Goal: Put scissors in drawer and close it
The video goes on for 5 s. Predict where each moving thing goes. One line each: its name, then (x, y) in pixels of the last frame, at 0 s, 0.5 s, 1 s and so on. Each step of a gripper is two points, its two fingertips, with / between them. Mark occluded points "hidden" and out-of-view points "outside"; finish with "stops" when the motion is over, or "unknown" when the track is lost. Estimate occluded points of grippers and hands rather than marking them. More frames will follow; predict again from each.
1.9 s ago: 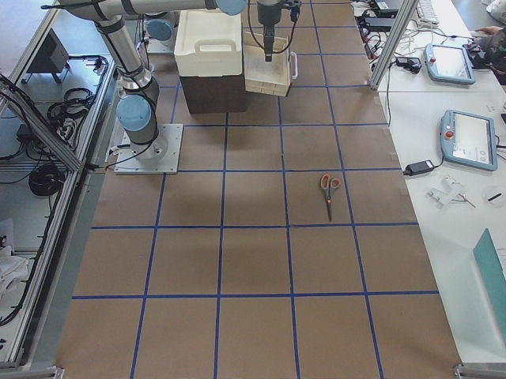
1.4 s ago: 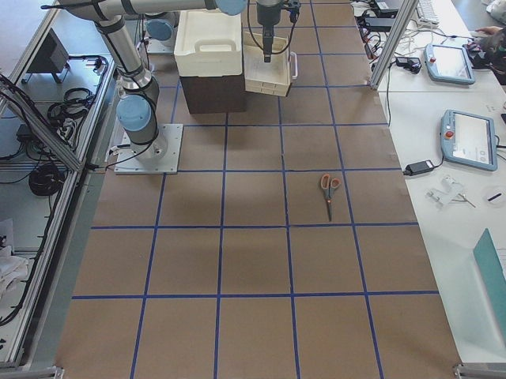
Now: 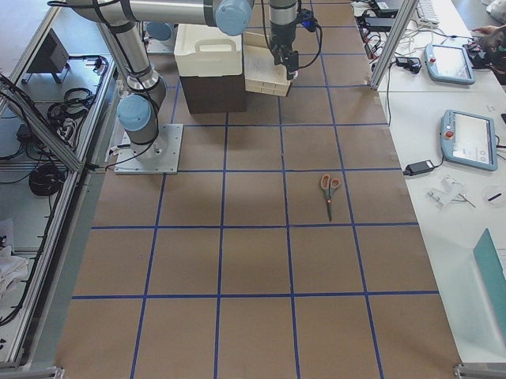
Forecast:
robot's right gripper: (282, 79)/(298, 92) (295, 114)/(317, 124) (304, 153)/(329, 159) (304, 170)/(328, 175) (304, 181)/(328, 182) (310, 192)/(334, 191) (312, 199)/(336, 198) (315, 201)/(338, 200) (320, 198)/(343, 196) stops

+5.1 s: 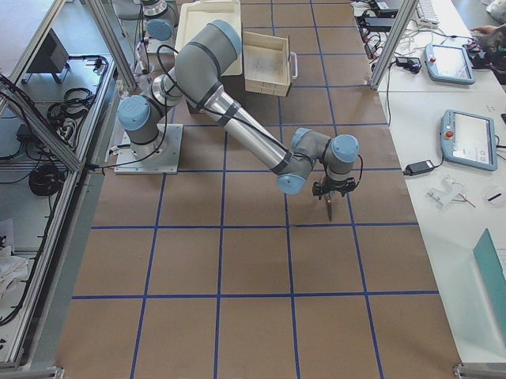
orange-handled scissors: (330, 193) (331, 192) (332, 190) (329, 170) (321, 133) (313, 97) (297, 64) (287, 54) (278, 53) (270, 52) (270, 57)
robot's right gripper: (320, 197)/(341, 195) (321, 198)/(339, 196) (326, 196)/(334, 195) (330, 187)/(337, 185) (325, 153)/(332, 151) (308, 101)/(316, 100) (292, 70)/(299, 70) (276, 55)/(282, 56) (266, 54)/(272, 55) (266, 57)/(272, 57) (265, 59)/(271, 59)

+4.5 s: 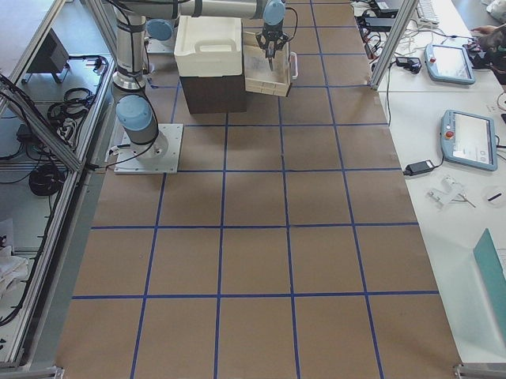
orange-handled scissors: (270, 52) (270, 58) (270, 63) stops
robot's left gripper: outside outside outside outside outside outside outside outside/(284, 8) (296, 16)/(298, 27) (304, 38)/(308, 48) (302, 52)/(305, 63)
robot's right gripper: (266, 57)/(272, 57) (265, 59)/(271, 59) (260, 54)/(278, 55) (272, 44)/(289, 51) (287, 49)/(296, 61) (293, 51)/(299, 65) (292, 52)/(296, 65) (289, 47)/(289, 62) stops

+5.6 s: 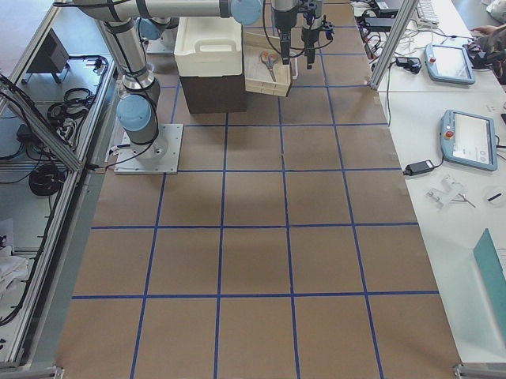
orange-handled scissors: (270, 64) (270, 64) (270, 64) (270, 64) (270, 64) (269, 64) (267, 62) (263, 61) (259, 60) hidden hidden
wooden drawer with white handle: (267, 64) (267, 64) (267, 64) (267, 64) (267, 64) (267, 64) (266, 63) (261, 62) (256, 61) (246, 61) (236, 61)
robot's left gripper: (307, 56)/(309, 67) (305, 60)/(309, 72) (305, 64)/(309, 76) (302, 66)/(305, 79) (298, 68)/(301, 80) (297, 68)/(300, 81) (293, 66)/(296, 79) (289, 61)/(292, 74) (283, 57)/(285, 70) (274, 53)/(276, 65) (263, 49)/(265, 62)

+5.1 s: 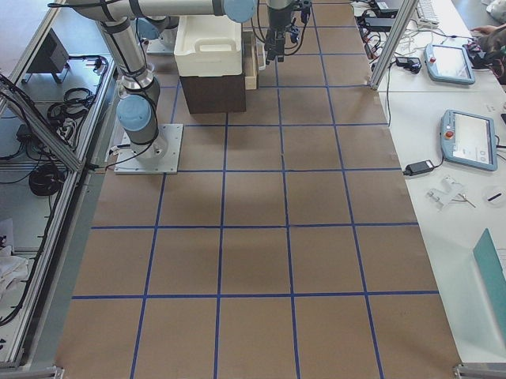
wooden drawer with white handle: (235, 61) (229, 61) (224, 61) stops
robot's left gripper: (262, 49)/(263, 62) (254, 48)/(255, 61) (252, 47)/(253, 61) (252, 49)/(253, 62) (271, 38)/(272, 50) (274, 9)/(274, 20) outside/(275, 9) outside outside outside outside

